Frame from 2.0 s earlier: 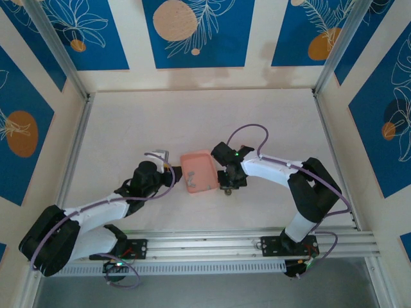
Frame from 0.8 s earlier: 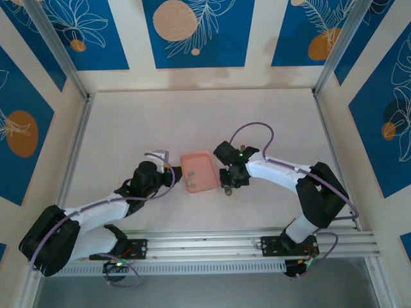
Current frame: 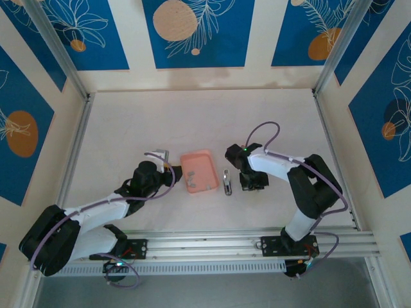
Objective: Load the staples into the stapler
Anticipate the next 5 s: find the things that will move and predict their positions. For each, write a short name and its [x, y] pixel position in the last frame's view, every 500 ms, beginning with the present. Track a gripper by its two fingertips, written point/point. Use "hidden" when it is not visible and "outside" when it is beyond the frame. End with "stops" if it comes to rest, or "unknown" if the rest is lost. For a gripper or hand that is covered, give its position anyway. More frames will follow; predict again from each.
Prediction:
strip of staples: [257, 190] [256, 191] [253, 190] [254, 189] [254, 189] [252, 188] [250, 186] [249, 185] hidden hidden hidden
robot's left gripper: [171, 165]/[180, 166] [171, 165]/[181, 167] [171, 165]/[180, 166] [178, 165]/[187, 168] [186, 167]/[194, 171] [186, 167]/[194, 170] [185, 165]/[192, 169] stops
robot's right gripper: [258, 188]/[259, 187] [256, 189]/[258, 188] [247, 189]/[251, 188] [250, 184]/[258, 185] [250, 186]/[257, 187] [252, 188]/[256, 188] [252, 188]/[255, 188] [238, 178]/[241, 178] [228, 185]/[231, 184] [228, 185]/[230, 184] [225, 181]/[228, 181]

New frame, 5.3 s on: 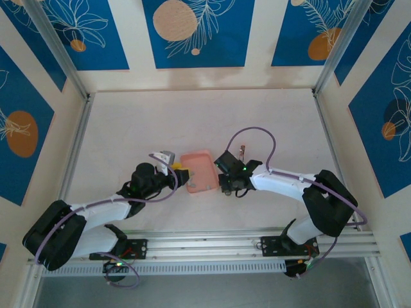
robot's left gripper: [181, 165]/[190, 169] [181, 165]/[190, 169] [181, 165]/[190, 169] [181, 165]/[190, 169] [183, 165]/[191, 169] [203, 159]/[212, 165] [228, 161]/[236, 169] [233, 168]/[240, 175] [237, 177]/[242, 184] [228, 175]/[234, 183] [213, 168]/[222, 175]
robot's right gripper: [226, 183]/[228, 183] [227, 185]/[230, 185] [227, 186]/[230, 185] [226, 186]/[231, 185] [229, 180]/[236, 180] [238, 181]/[245, 182] [245, 185]/[253, 187] [246, 188]/[254, 190] [247, 188]/[255, 190] [240, 187]/[248, 189] [232, 184]/[237, 186]

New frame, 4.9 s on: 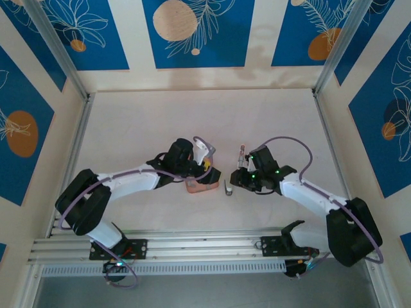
pink stapler: [241, 157] [241, 157] [241, 157] [241, 157] [241, 157] [242, 160] [242, 164] stops
robot's left gripper: [213, 167]/[222, 174] [215, 166]/[223, 172] [223, 159]/[231, 165] [236, 148]/[245, 154] [243, 148]/[251, 153] [246, 151]/[251, 158] [242, 155]/[246, 163] [239, 148]/[245, 156] [242, 147]/[247, 154] [243, 152]/[247, 158] [246, 158]/[248, 165]
robot's right gripper: [232, 181]/[238, 183] [231, 186]/[237, 188] [238, 177]/[246, 180] [251, 175]/[258, 180] [253, 178]/[260, 183] [253, 177]/[259, 182] [252, 177]/[258, 182] [250, 178]/[256, 183] stops

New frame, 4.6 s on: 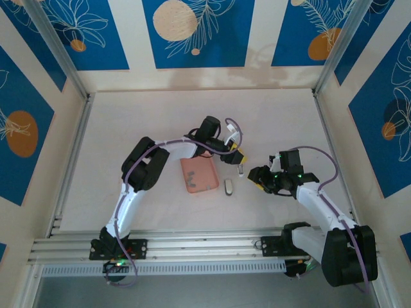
robot's left gripper: [244, 154]/[247, 160] [246, 160]/[248, 167] [237, 159]/[241, 168] [223, 148]/[230, 158] [217, 149]/[226, 158] [209, 148]/[219, 156] [201, 148]/[213, 157] [152, 140]/[174, 145] [125, 147]/[149, 149] [126, 147]/[149, 150] [126, 149]/[149, 153]
robot's right gripper: [248, 177]/[255, 182] [249, 177]/[255, 182] [249, 172]/[254, 176] [242, 167]/[245, 169] [240, 166]/[245, 169] [241, 166]/[243, 167] [239, 165]/[243, 166] [251, 143]/[271, 148] [267, 141]/[287, 146] [266, 142]/[287, 144] [264, 140]/[285, 142]

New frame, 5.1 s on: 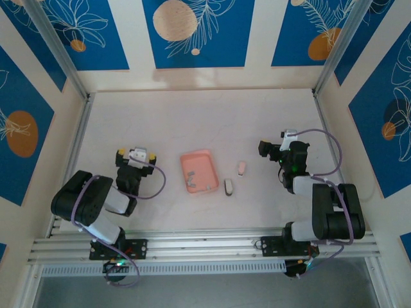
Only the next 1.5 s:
robot's left gripper: [126, 149]/[149, 153] [128, 149]/[151, 154] [128, 149]/[151, 154] [120, 141]/[142, 142]

